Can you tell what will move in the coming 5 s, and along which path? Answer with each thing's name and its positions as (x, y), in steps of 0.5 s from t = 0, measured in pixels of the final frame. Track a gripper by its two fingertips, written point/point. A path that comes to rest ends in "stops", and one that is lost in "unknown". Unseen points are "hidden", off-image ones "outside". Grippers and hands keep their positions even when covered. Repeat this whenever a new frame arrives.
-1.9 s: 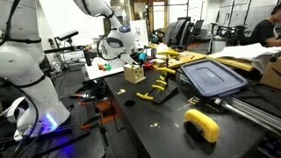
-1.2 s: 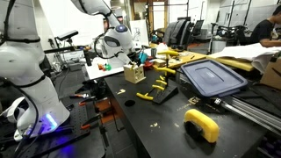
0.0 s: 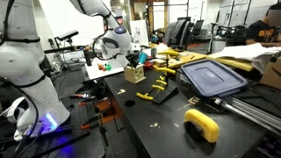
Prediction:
wooden shape-sorter box: (134, 74) (134, 74) (133, 74) (136, 74) (144, 75) (147, 75) stops
yellow T-handle hex key: (134, 69) (134, 69) (134, 67) (137, 63) (147, 52) (149, 49) (148, 49) (147, 50) (146, 49) (145, 49) (140, 49)
gripper: (136, 68)/(132, 65) (134, 67)/(133, 66) (132, 66)/(131, 66) (138, 60)/(136, 60) (146, 47)/(144, 47) (148, 43)/(146, 44) (149, 43)/(147, 44) (147, 45)/(145, 46) (146, 42)/(144, 43) (145, 41)/(143, 42) (143, 42)/(140, 43)

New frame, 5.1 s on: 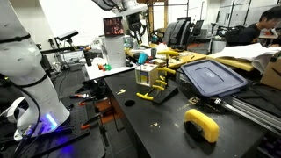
yellow T-handle hex key: (139, 49) (139, 49) (140, 50) (144, 51) (147, 53) (149, 53) (151, 53) (151, 52) (154, 52) (158, 54) (160, 56)
gripper: (142, 43)/(139, 43) (140, 43)/(138, 44) (142, 45)/(140, 45) (146, 50)/(144, 51) (152, 50)/(150, 50) (155, 51)/(154, 51) (151, 53)/(150, 53) (151, 49)/(150, 49) (156, 49)/(155, 49) (161, 50)/(160, 50) (162, 54)/(160, 54)

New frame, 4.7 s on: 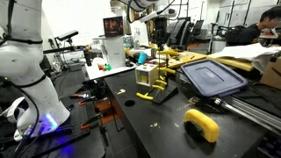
yellow T-handle hex key: (159, 54) (160, 56) (160, 59) (161, 60) (160, 61) (161, 61) (161, 62) (162, 61) (162, 61) (162, 62) (163, 64)
gripper: (162, 51)/(160, 51) (162, 55)/(161, 55) (162, 57)/(161, 57) (162, 58)/(161, 58) (161, 60)/(161, 60) (160, 61)/(159, 60) (160, 62)/(160, 61) (163, 61)/(162, 60) (163, 61)/(163, 61) (163, 61)/(163, 61) (164, 63)/(163, 63)

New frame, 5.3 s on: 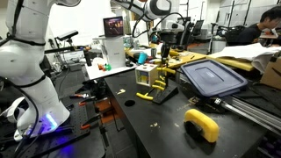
yellow T-handle hex key: (163, 65) (163, 65) (162, 65) (162, 65) (162, 65) (163, 65) (163, 65) (163, 65) (163, 67) (162, 70) (162, 72)

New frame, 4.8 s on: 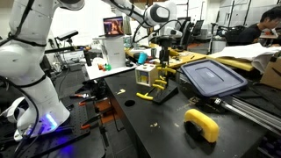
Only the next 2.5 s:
gripper: (164, 68)/(161, 67) (164, 60)/(159, 59) (157, 44)/(147, 44) (146, 31)/(133, 32) (132, 21)/(119, 23) (123, 17)/(109, 19)

